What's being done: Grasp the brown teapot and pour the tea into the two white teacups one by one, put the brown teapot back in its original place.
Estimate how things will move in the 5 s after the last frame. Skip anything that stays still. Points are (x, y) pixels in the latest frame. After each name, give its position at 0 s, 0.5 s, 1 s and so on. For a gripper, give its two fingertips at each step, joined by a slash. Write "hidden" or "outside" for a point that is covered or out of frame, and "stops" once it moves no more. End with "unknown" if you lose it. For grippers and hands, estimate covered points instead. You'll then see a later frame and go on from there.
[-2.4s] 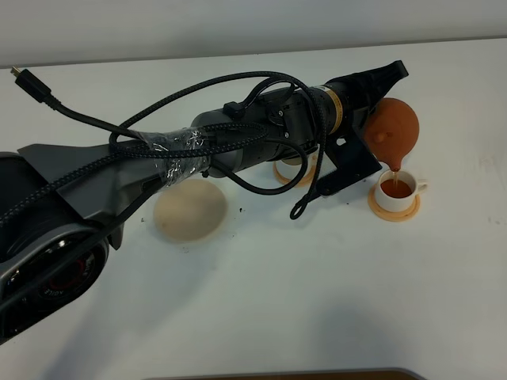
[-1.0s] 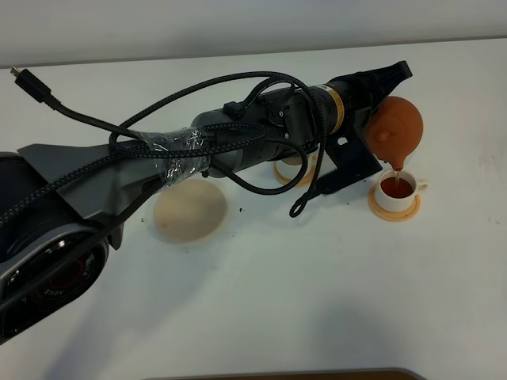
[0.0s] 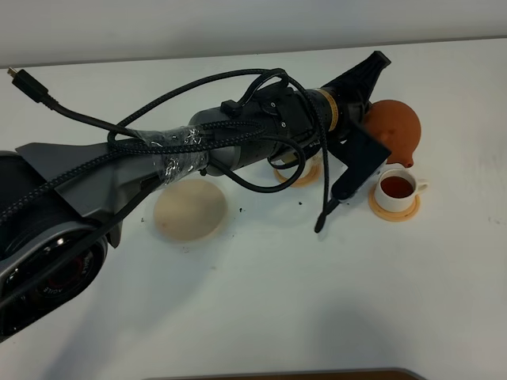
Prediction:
brown teapot: (390, 132) (356, 139) (344, 165) (337, 197) (313, 190) (282, 155) (251, 120) (250, 112) (258, 112) (261, 109) (266, 105)
black robot gripper: (370, 109)/(365, 103) (325, 136)/(323, 128) (308, 174)/(305, 167) (303, 211)/(299, 204) (281, 201)/(277, 194) (251, 162)/(249, 155) (222, 123)/(221, 116) (223, 106)/(222, 99) (235, 96)/(233, 89) (242, 90)/(238, 84) (249, 85)/(245, 78)

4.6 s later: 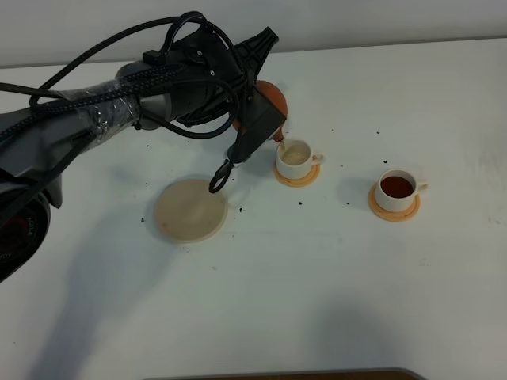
brown teapot: (260, 108) (269, 104) (273, 101) (277, 97) (281, 94) (284, 93) (285, 92) (290, 90) stops
black robot gripper: (242, 89)/(238, 82) (251, 83)/(247, 77) (257, 78)/(252, 72) (262, 74)/(257, 68) (268, 70)/(262, 65) (272, 68)/(266, 63) (276, 67)/(269, 62) (282, 64)/(276, 60) (287, 63)/(281, 59) stops

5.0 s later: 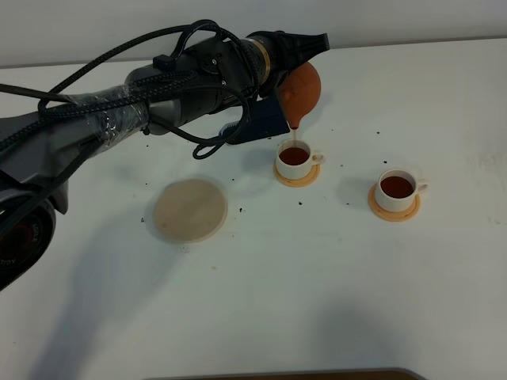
brown teapot: (293, 89) (292, 90) (294, 93) (295, 96) (295, 97) (294, 95) (271, 133) (265, 178) (240, 183) (215, 188) (192, 206)
black robot gripper: (289, 63)/(282, 59) (290, 63)/(283, 59) (292, 67)/(285, 63) (291, 70)/(284, 66) (285, 72)/(279, 67) (275, 72)/(270, 66) (239, 143)/(236, 136) (238, 199)/(232, 193) (214, 206)/(207, 201) (190, 214)/(183, 208) (169, 232)/(162, 227)

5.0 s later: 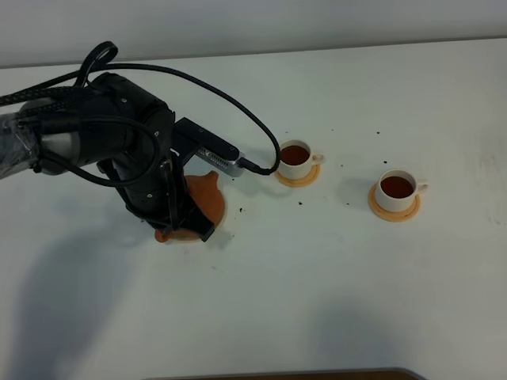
black robot gripper: (169, 232)/(162, 227) (164, 229)/(157, 224) (162, 226)/(155, 221) (165, 225)/(157, 220) (169, 230)/(162, 225) (169, 233)/(161, 228) (173, 227)/(152, 230) (127, 261)/(96, 275) outside outside outside

